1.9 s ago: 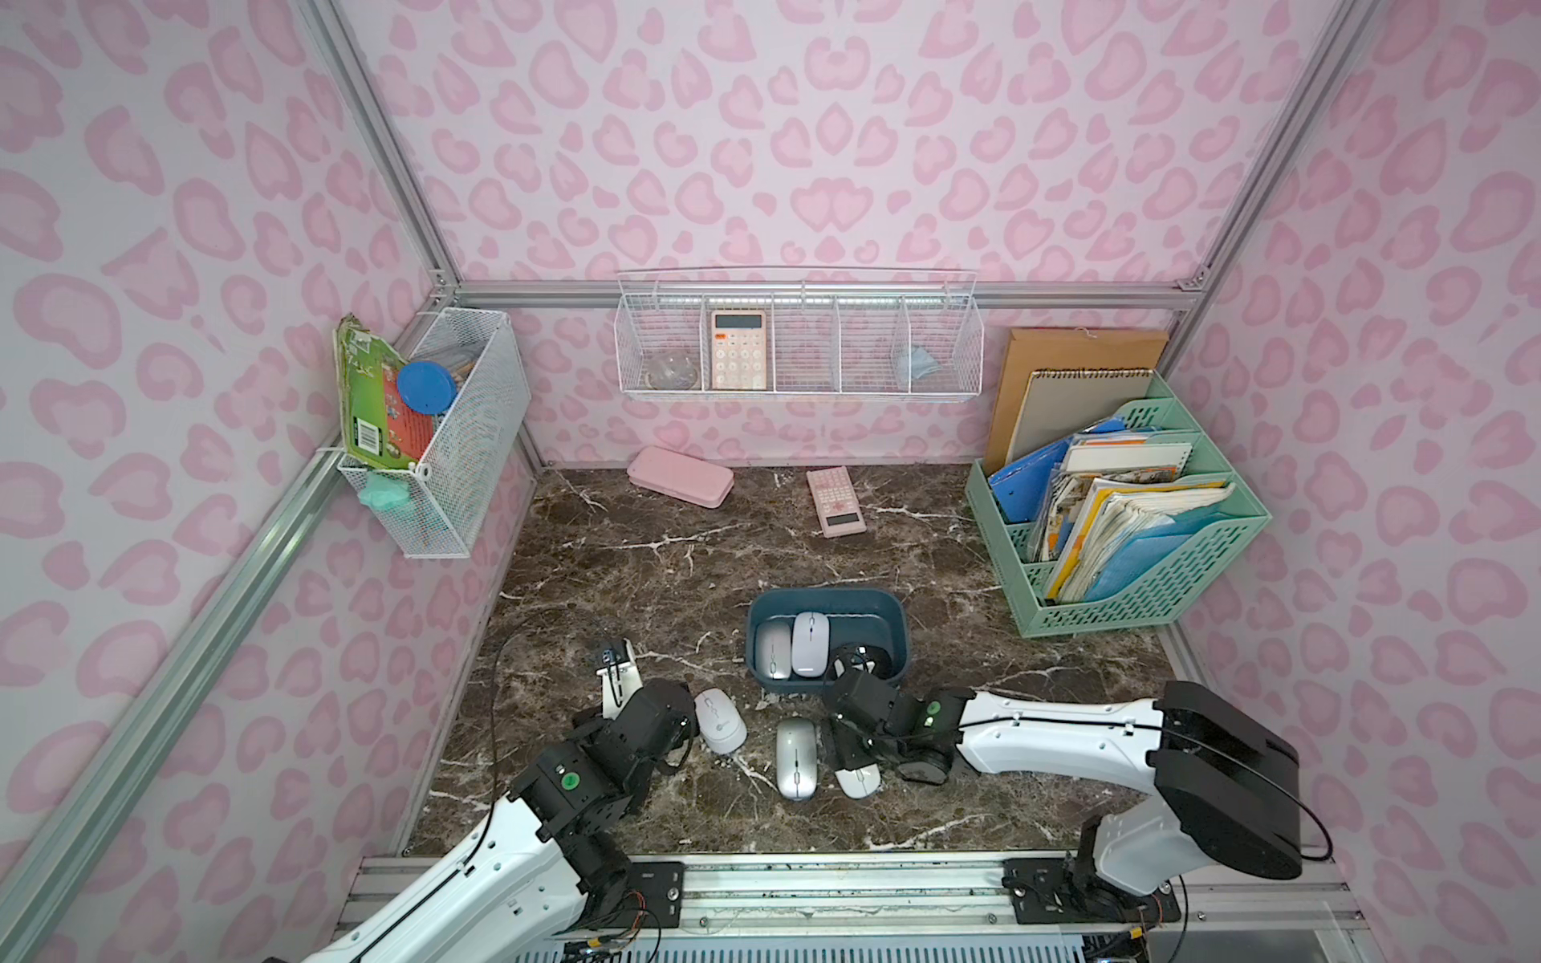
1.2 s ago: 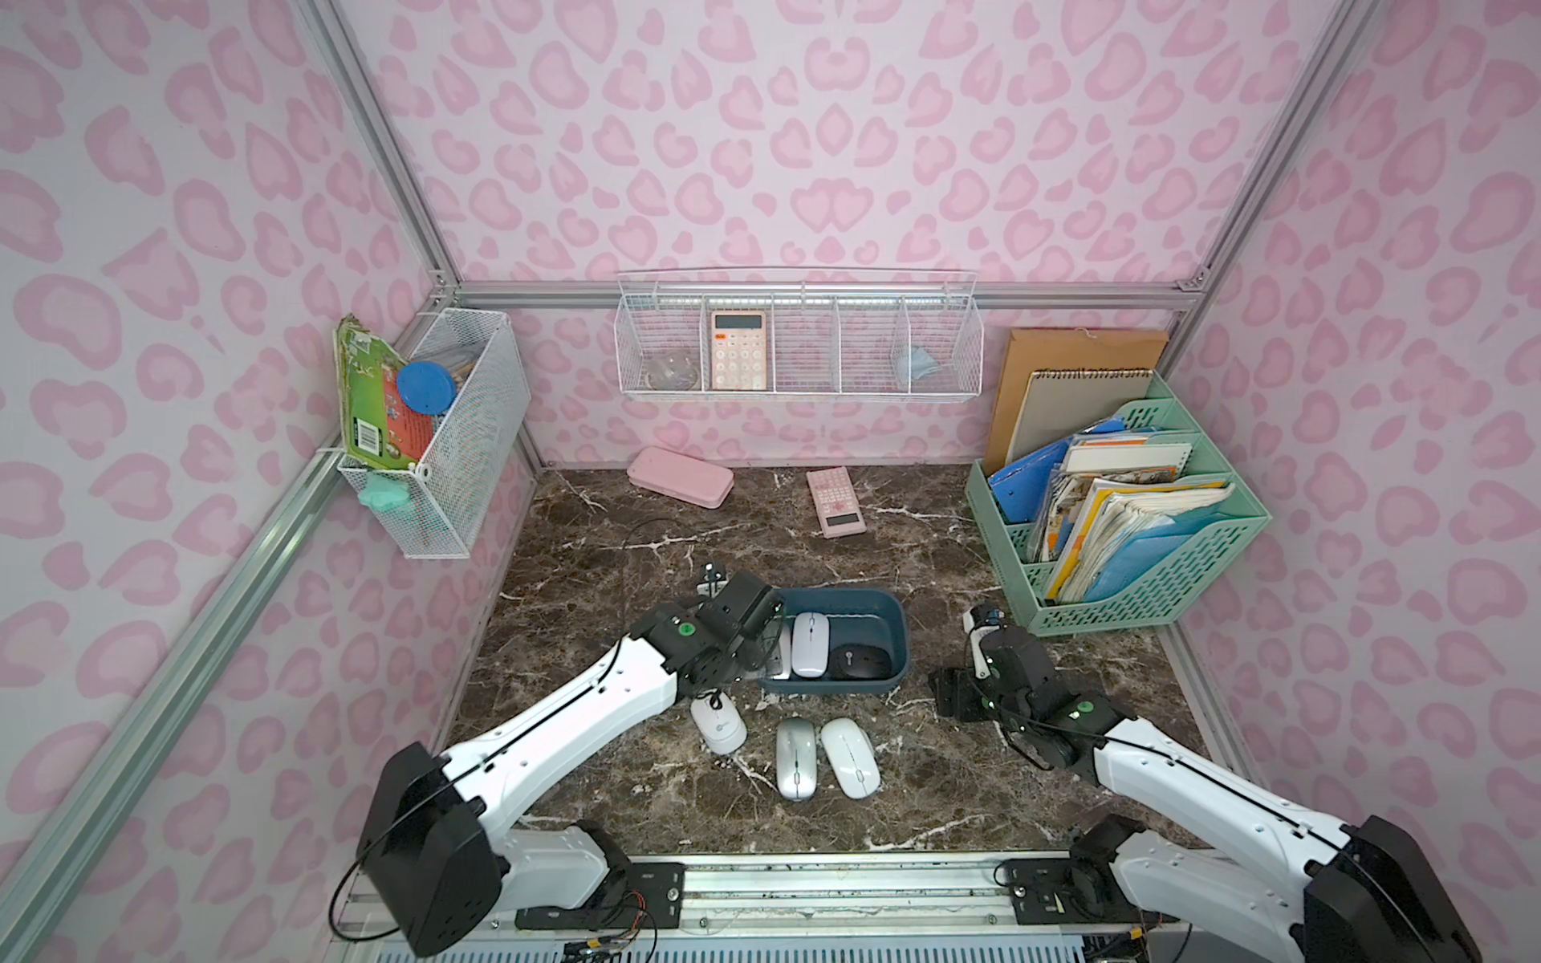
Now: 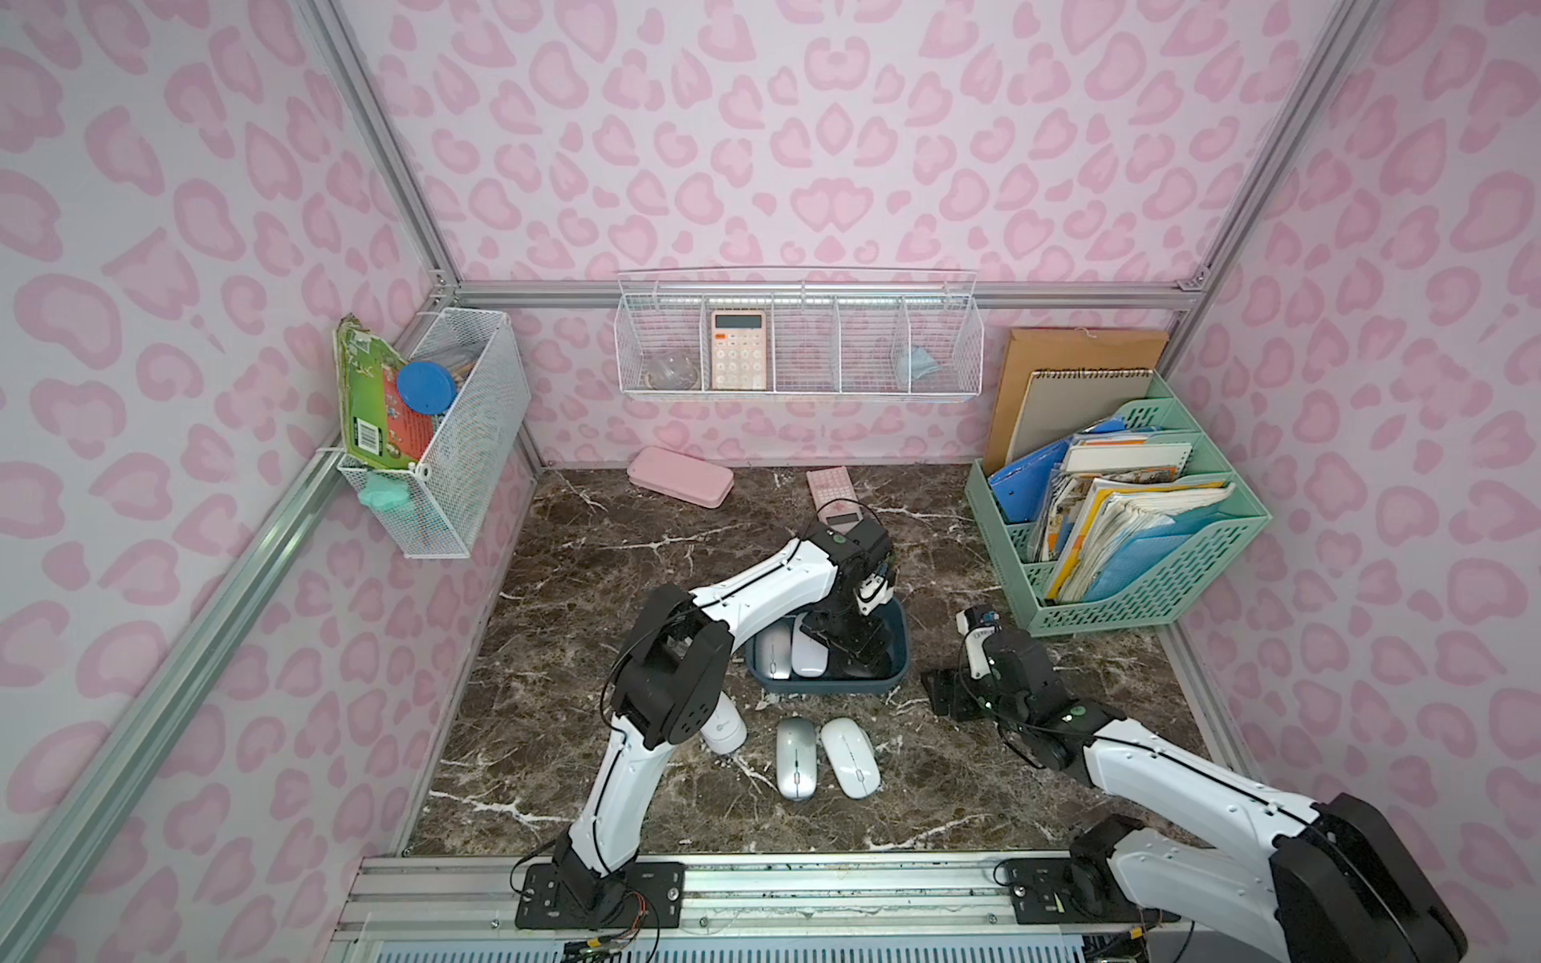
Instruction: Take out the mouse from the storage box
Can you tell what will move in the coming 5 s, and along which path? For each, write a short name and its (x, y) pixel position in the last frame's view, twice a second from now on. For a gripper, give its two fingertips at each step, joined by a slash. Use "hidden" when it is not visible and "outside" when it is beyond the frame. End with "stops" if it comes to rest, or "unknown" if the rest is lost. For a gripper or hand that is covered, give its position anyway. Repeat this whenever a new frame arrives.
black mouse: (860, 660) (857, 646) (855, 635) (857, 633) (856, 631) (840, 625) (787, 632) (735, 639) (695, 645) stops
left gripper: (840, 652)/(884, 662) (836, 642)/(880, 650) (834, 633)/(877, 640) (838, 633)/(879, 640) (836, 631)/(877, 638) (818, 625)/(861, 632) (766, 634)/(809, 636) (713, 643)/(757, 640) (670, 651)/(718, 642) (665, 654)/(728, 640) (663, 655)/(715, 651)
right gripper: (927, 693)/(956, 677) (926, 693)/(955, 677) (924, 693)/(953, 676) (922, 691)/(951, 674) (923, 691)/(952, 674) (925, 690)/(954, 673) (929, 684)/(958, 666) (933, 679)/(962, 660) (931, 676)/(961, 657) (899, 679)/(932, 662) (848, 662)/(889, 652)

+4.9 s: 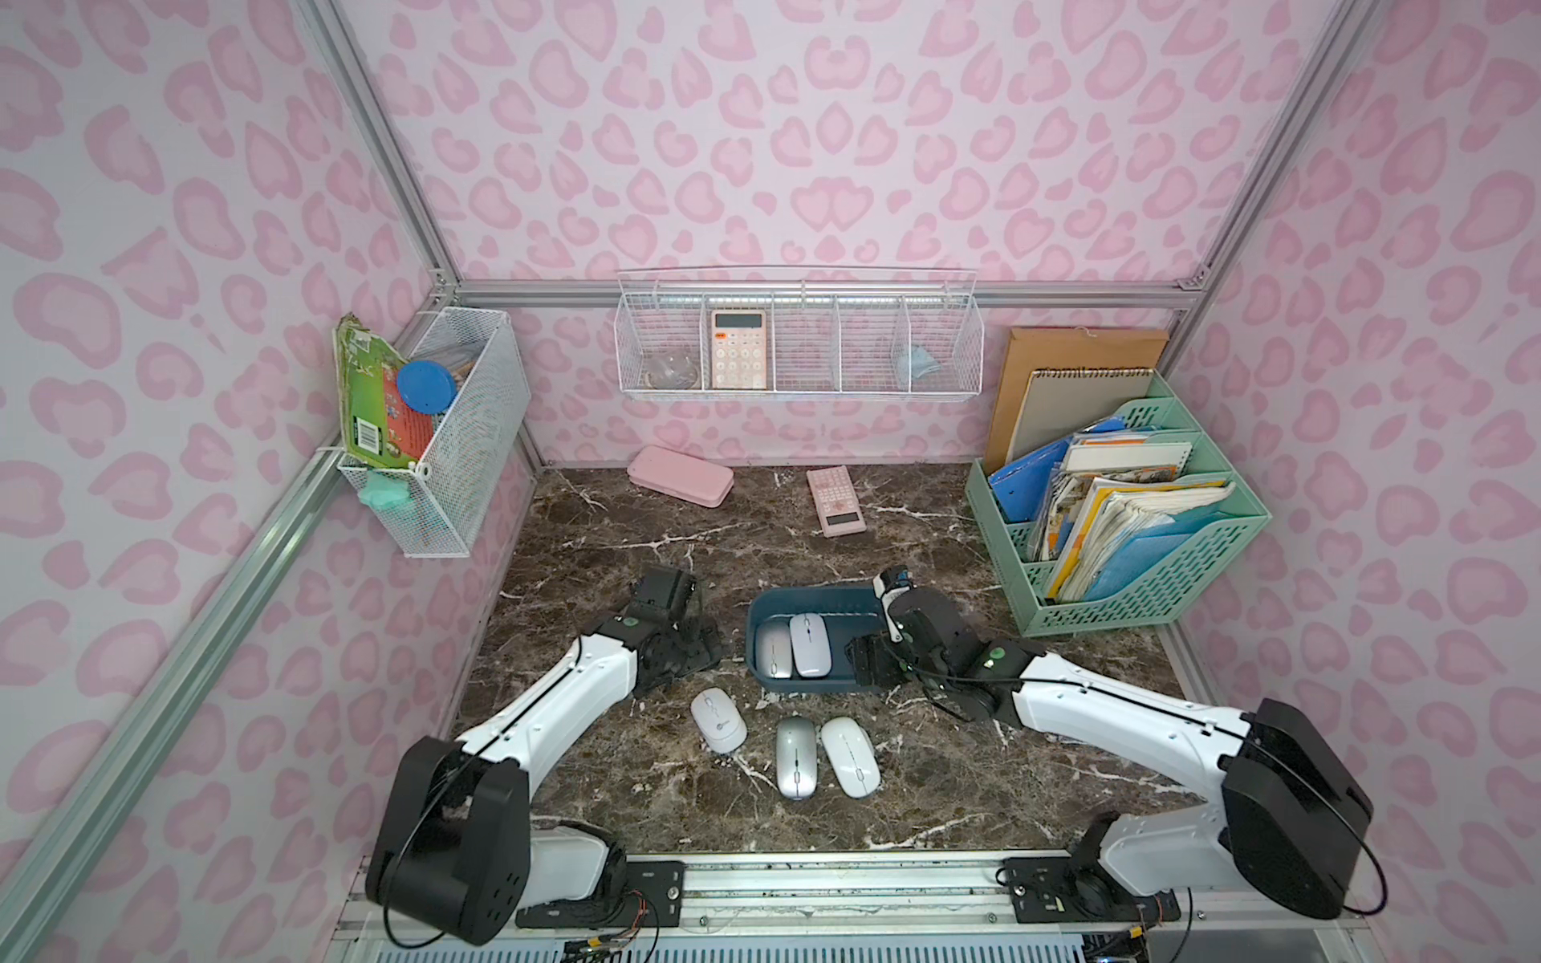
white mouse: (811, 645) (811, 645) (811, 645) (814, 645) (819, 645) (820, 645) (823, 645) (827, 629) (853, 645) (890, 690) (925, 732)
left gripper: (667, 652)/(720, 650) (649, 665)/(696, 656) (636, 674)/(678, 659) stops
right gripper: (855, 662)/(896, 652) (819, 661)/(861, 652) (791, 657)/(836, 650) (792, 651)/(838, 643) (798, 648)/(843, 640) (798, 650)/(843, 643) (801, 652)/(844, 645) (805, 635)/(849, 628) (831, 648)/(875, 641) (869, 695)/(914, 685) (901, 737)/(949, 729)

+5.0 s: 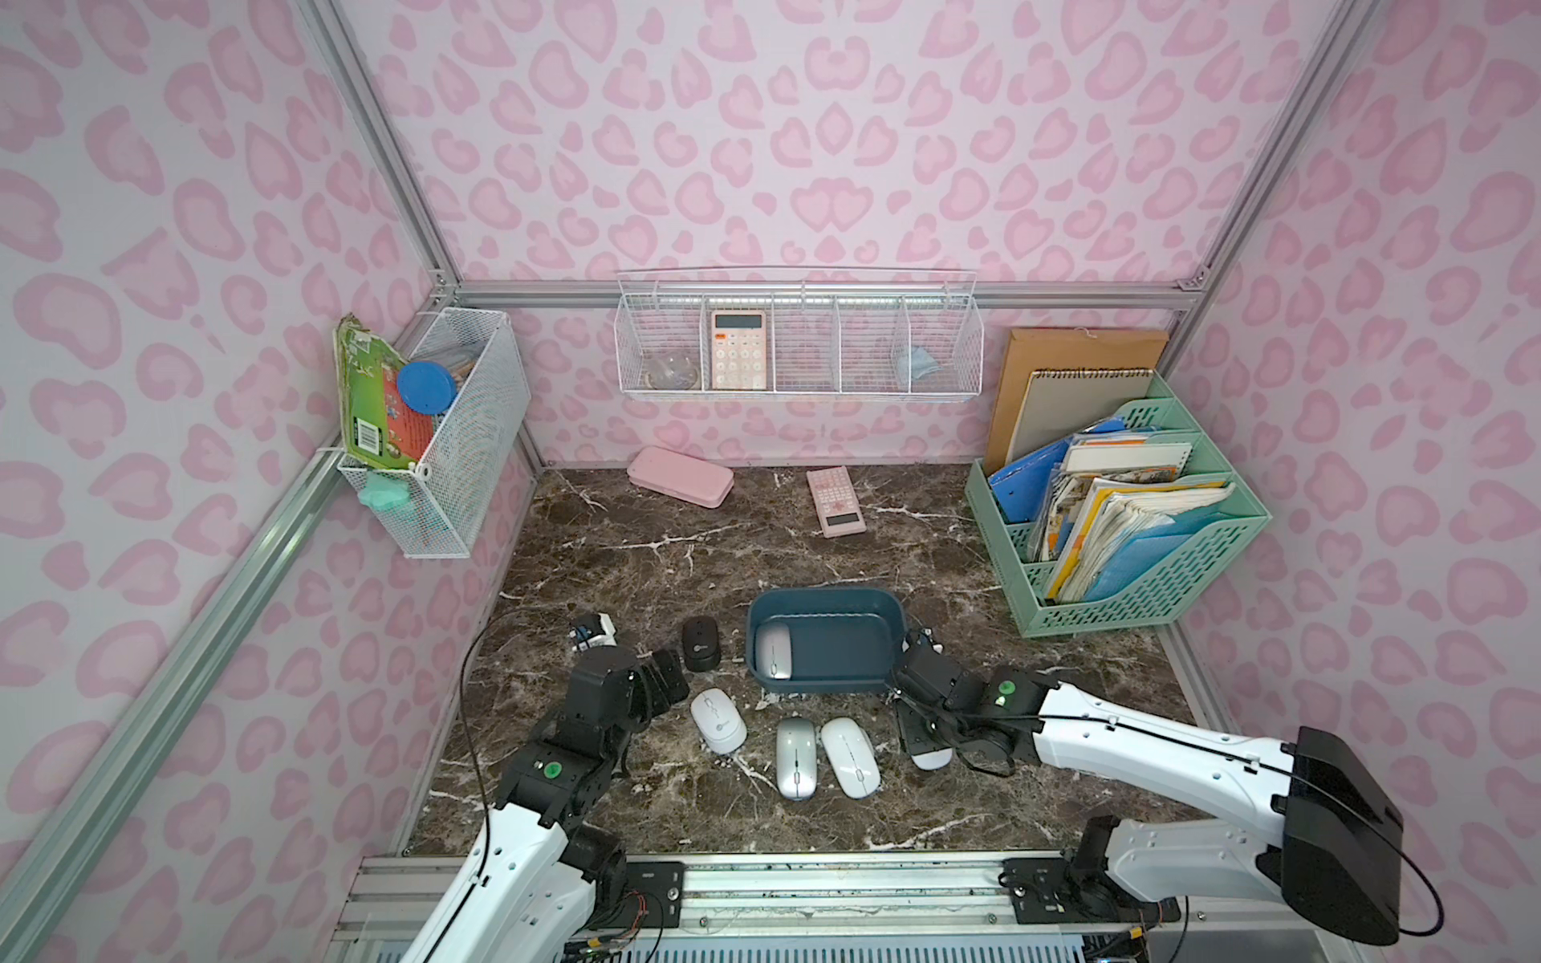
right gripper: (901, 737)/(949, 729) (905, 751)/(954, 744) (898, 746)/(946, 739) (896, 746)/(949, 739) (886, 715)/(941, 708) (840, 655)/(889, 648) (766, 650)/(811, 643) stops

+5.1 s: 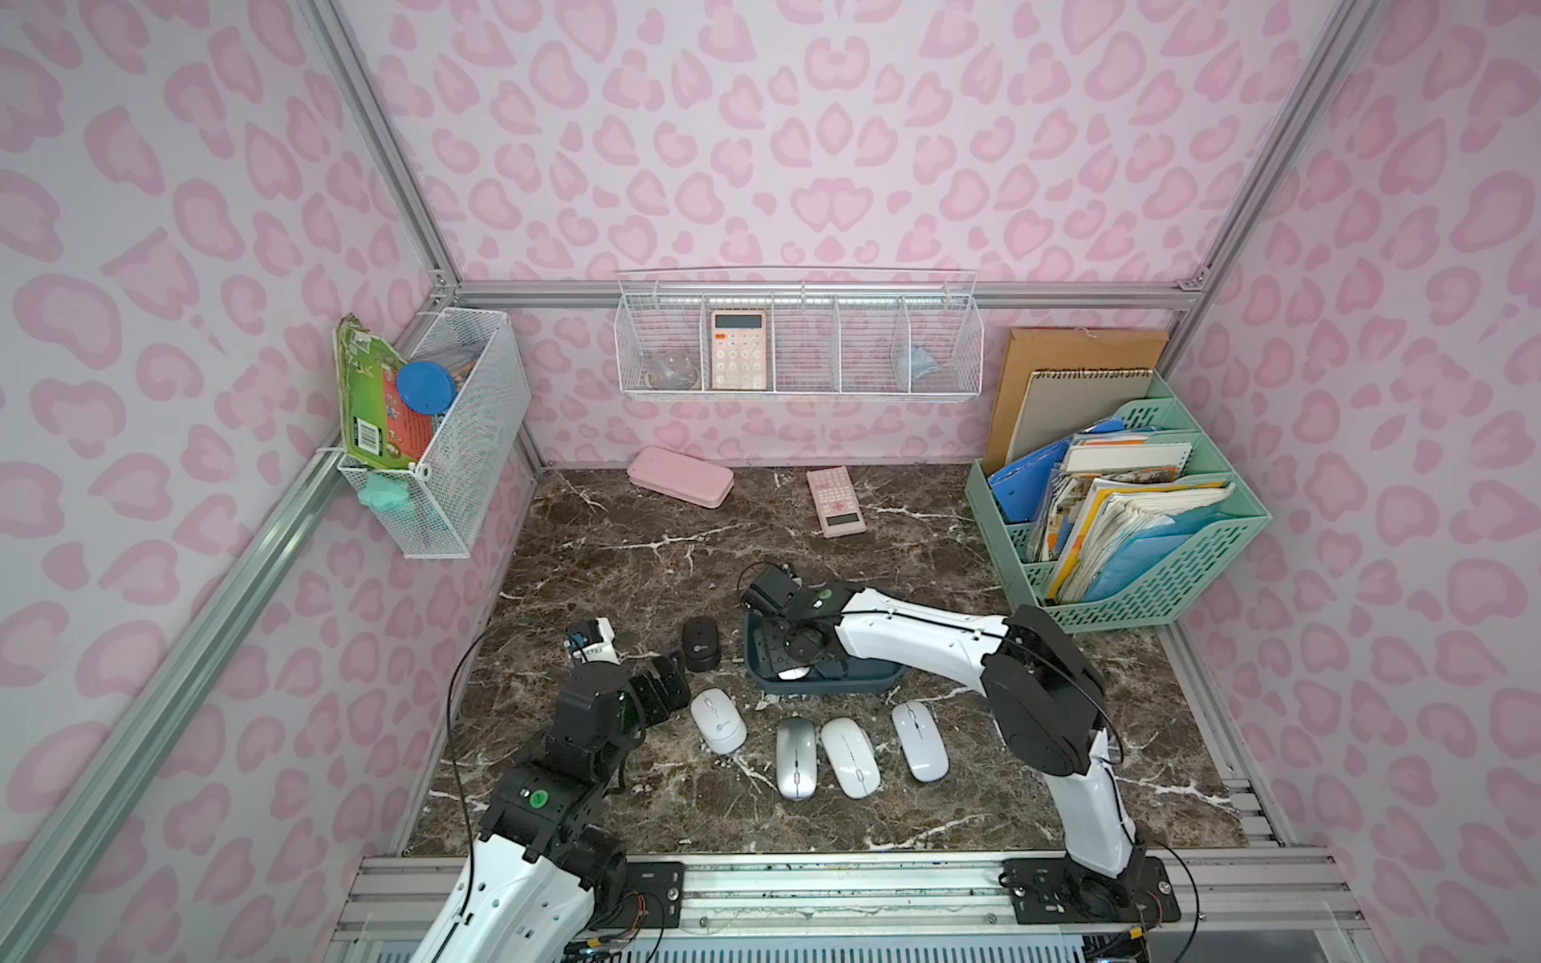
silver mouse: (787, 648) (787, 650) (789, 649) (794, 645) (797, 641) (834, 625) (918, 612) (967, 624) (968, 638) (946, 634) (936, 633)
right gripper: (768, 652)/(809, 648) (766, 655)/(809, 648) (768, 654)/(811, 646) (773, 650)/(816, 643) (775, 646)/(818, 639) (812, 626)/(855, 621) (898, 610)/(940, 607) (946, 622)/(989, 620) (948, 638)/(989, 635) (925, 634)/(967, 631) (912, 625)/(961, 623)

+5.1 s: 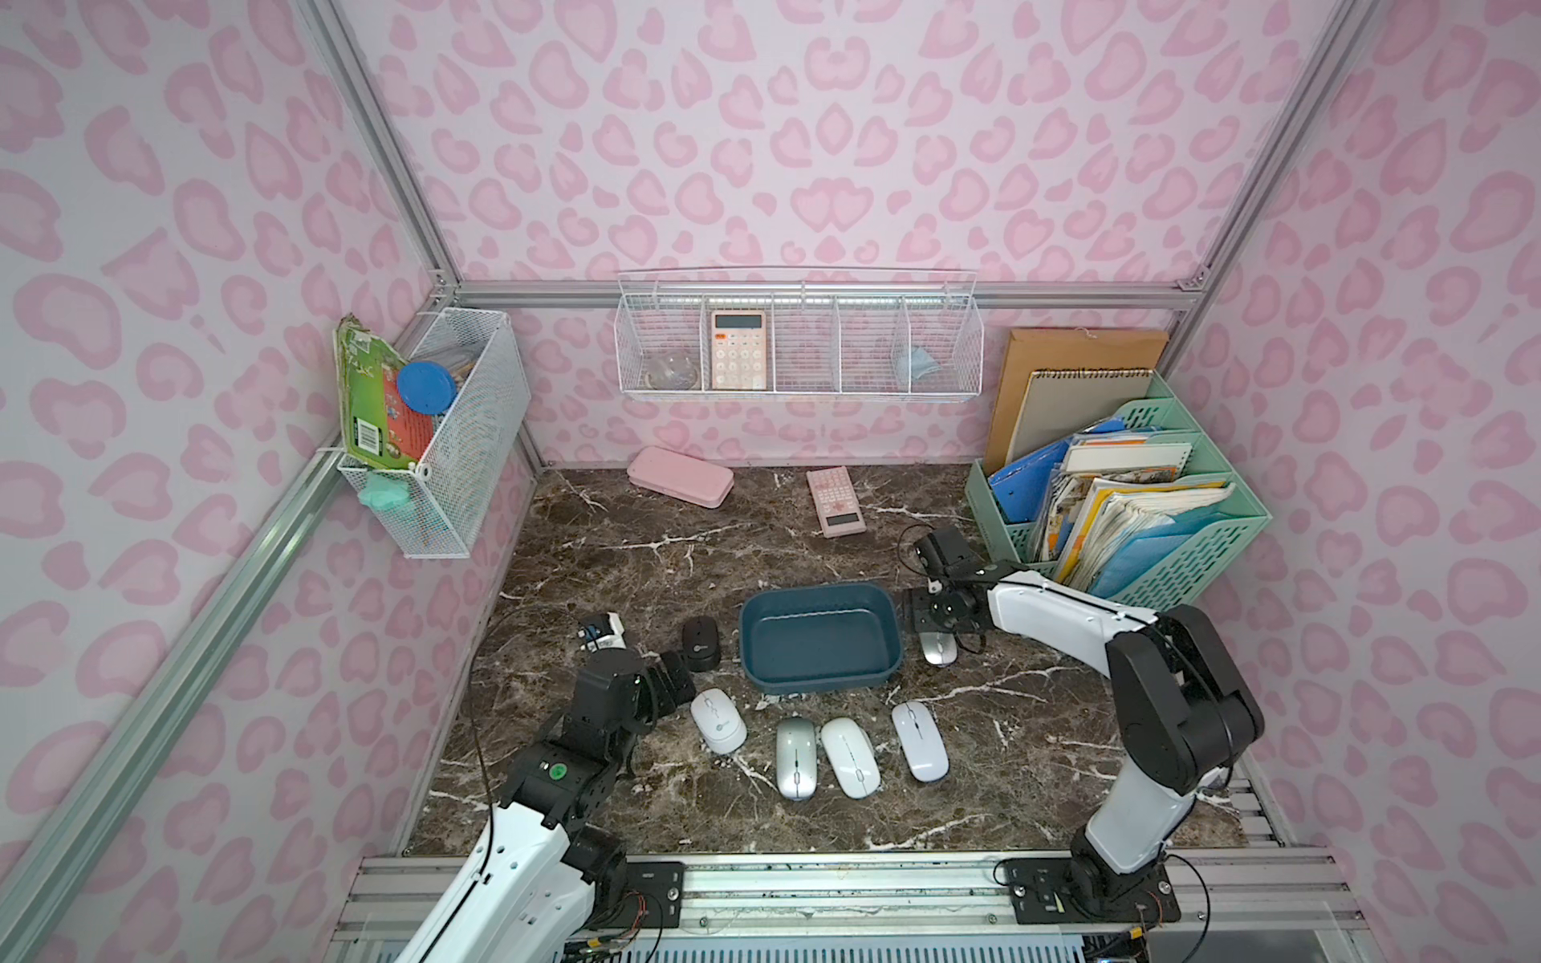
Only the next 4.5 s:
left gripper: (643, 672)/(686, 657) (634, 674)/(676, 657) (613, 680)/(662, 653) (574, 685)/(646, 639) (543, 666)/(638, 613) (541, 644)/(636, 601) (544, 633)/(636, 598) (548, 622)/(637, 592) stops
right gripper: (910, 624)/(961, 621) (912, 628)/(958, 620) (928, 634)/(977, 621) (953, 621)/(1019, 612) (966, 602)/(1046, 598) (979, 596)/(1077, 592) (1004, 603)/(1107, 600) stops

